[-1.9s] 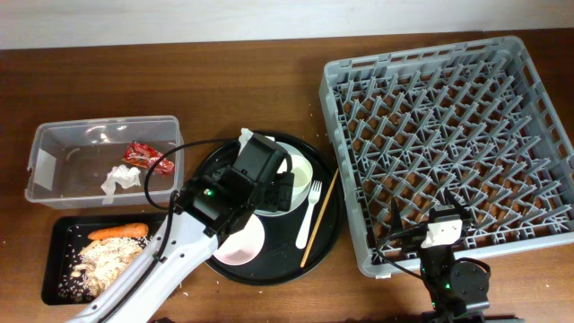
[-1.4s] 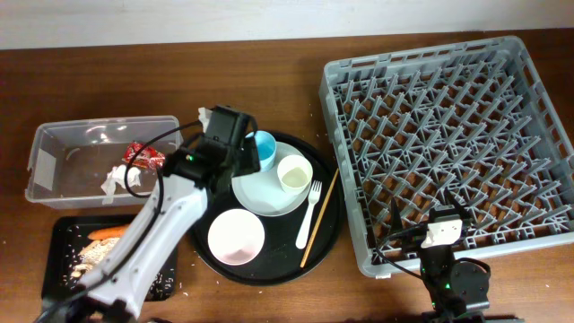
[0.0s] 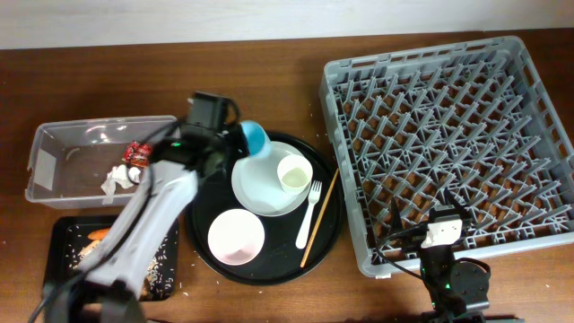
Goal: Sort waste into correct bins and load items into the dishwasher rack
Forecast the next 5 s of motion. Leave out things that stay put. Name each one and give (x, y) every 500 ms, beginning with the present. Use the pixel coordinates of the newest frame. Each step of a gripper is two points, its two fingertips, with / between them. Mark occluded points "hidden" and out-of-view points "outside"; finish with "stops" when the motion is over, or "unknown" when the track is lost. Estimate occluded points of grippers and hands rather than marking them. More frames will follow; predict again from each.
light blue cup: (253, 141) (258, 134) (274, 143) (298, 161) (311, 169) (318, 170) (318, 163) (329, 150) (385, 138) (389, 147) (381, 168)
robot's left gripper: (235, 142)/(235, 142) (238, 133)/(238, 133) (258, 138)/(258, 138) (283, 151)/(283, 151) (299, 159)/(299, 159) (308, 163)/(308, 163) (306, 162)/(306, 162) (287, 149)/(295, 152) (256, 156)/(270, 154) (219, 152)/(233, 151) (225, 155)/(225, 155)
robot's right gripper: (394, 198)/(442, 191) (394, 198)/(442, 191) (376, 207)/(417, 189) (350, 204)/(374, 177) (334, 199)/(331, 176) (327, 194)/(327, 175) (326, 185)/(326, 169) (324, 167)/(329, 154) (403, 139)/(425, 137) (374, 162)/(394, 159) (383, 182)/(403, 180)

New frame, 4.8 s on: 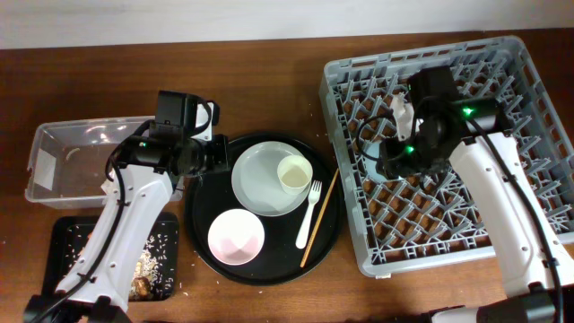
light blue cup: (381, 161) (380, 180) (377, 192) stops
cream cup: (294, 174) (294, 174) (294, 174) (294, 174) (293, 174) (292, 173) (291, 173) (287, 163) (279, 147) (271, 131) (272, 135)
robot's left gripper: (224, 154)/(227, 154) (225, 157)/(225, 157) (222, 158)/(228, 157) (222, 158)/(227, 158) (218, 164)/(224, 163) (218, 164)/(224, 163) (244, 149)/(261, 149) (272, 169)/(289, 168) (278, 174)/(278, 174) (255, 129)/(255, 129) (235, 118)/(235, 118)
robot's right gripper: (382, 170)/(403, 168) (380, 187)/(399, 184) (368, 195)/(406, 190) (346, 171)/(370, 164) (345, 172)/(350, 171) (329, 170)/(353, 166) (348, 129)/(398, 119) (351, 128)/(402, 119) (351, 128)/(402, 119) (350, 124)/(401, 115) (322, 169)/(341, 139)

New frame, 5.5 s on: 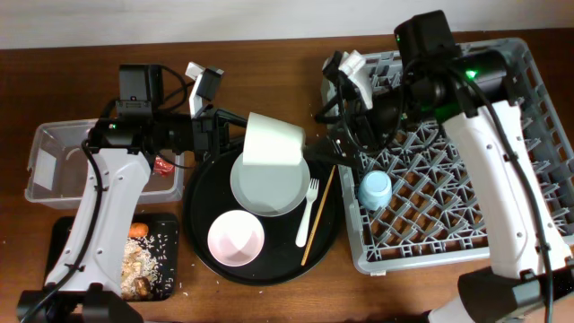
cream cup: (274, 140) (279, 144) (276, 142) (289, 134) (303, 126) (309, 120) (303, 116) (338, 111) (378, 122) (372, 133) (365, 141)
robot's left gripper: (265, 132)/(265, 132) (271, 135)/(271, 135) (270, 134)/(270, 134) (269, 145)/(270, 146) (255, 151)/(259, 152) (271, 126)/(271, 126) (282, 139)/(282, 139) (255, 154)/(255, 154) (234, 162)/(235, 162) (232, 165)/(236, 165) (226, 163)/(238, 163)
robot's right gripper: (307, 152)/(316, 120) (285, 169)/(289, 141) (291, 160)/(294, 146) (303, 143)/(307, 130) (332, 115)/(342, 107) (318, 133)/(327, 126) (309, 121)/(316, 112) (369, 112)/(386, 105) (382, 126)/(399, 121) (370, 142)/(387, 137) (364, 142)/(402, 131)

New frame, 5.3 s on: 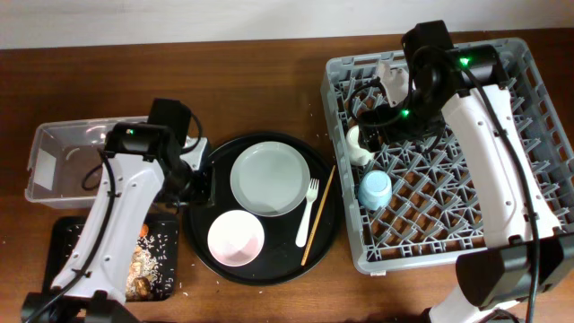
pink bowl: (236, 238) (239, 239) (248, 182) (259, 177) (266, 183) (267, 182) (273, 173) (311, 143) (381, 98) (451, 54) (442, 62)
robot's left gripper: (197, 200)/(214, 200) (216, 245)/(218, 245) (219, 173)/(219, 173) (228, 183)/(228, 183) (242, 189)/(242, 189) (243, 189)/(243, 189) (242, 186)/(247, 186) (184, 139)/(227, 130) stops
robot's right gripper: (361, 144)/(403, 133) (360, 146)/(402, 135) (347, 151)/(378, 142) (282, 169)/(301, 158) (285, 166)/(295, 161) (285, 172)/(295, 167) (291, 165)/(291, 165) (346, 121)/(346, 121) (465, 28)/(465, 28) (462, 36)/(462, 36) (448, 47)/(448, 47)

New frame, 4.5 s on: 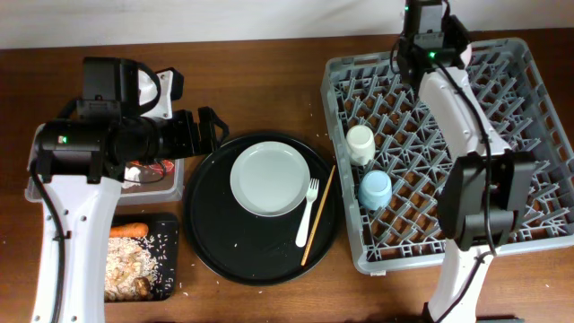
pink bowl: (451, 54) (442, 62) (433, 69) (422, 77) (402, 90) (396, 108) (396, 109) (396, 109) (396, 108) (395, 104) (394, 103)
robot's right gripper: (462, 36)/(462, 36) (448, 47)/(448, 47) (446, 56)/(446, 56) (419, 61)/(420, 58) (373, 73)/(382, 50) (347, 106)/(372, 87) (325, 130)/(345, 123) (329, 131)/(342, 127) (337, 132)/(338, 131) (335, 119)/(335, 119) (328, 117)/(341, 114)

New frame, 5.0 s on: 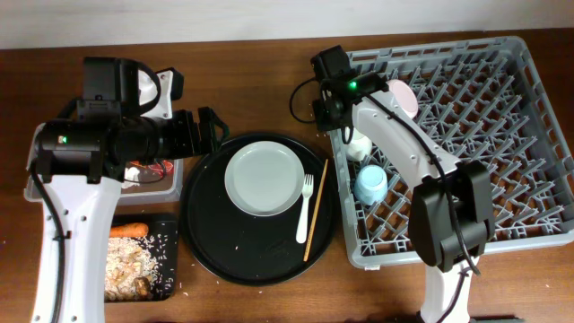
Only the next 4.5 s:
robot's left gripper: (183, 139)/(227, 130) (183, 139)/(227, 130) (148, 139)/(195, 125) (112, 144)/(161, 124) stops
robot's right gripper: (328, 117)/(341, 114) (322, 124)/(344, 119) (294, 144)/(322, 137) (271, 167)/(296, 155) (278, 165)/(299, 155) (283, 167)/(301, 158) (288, 165)/(297, 161) (290, 165)/(295, 162) (291, 162)/(292, 162) (294, 144)/(294, 144)

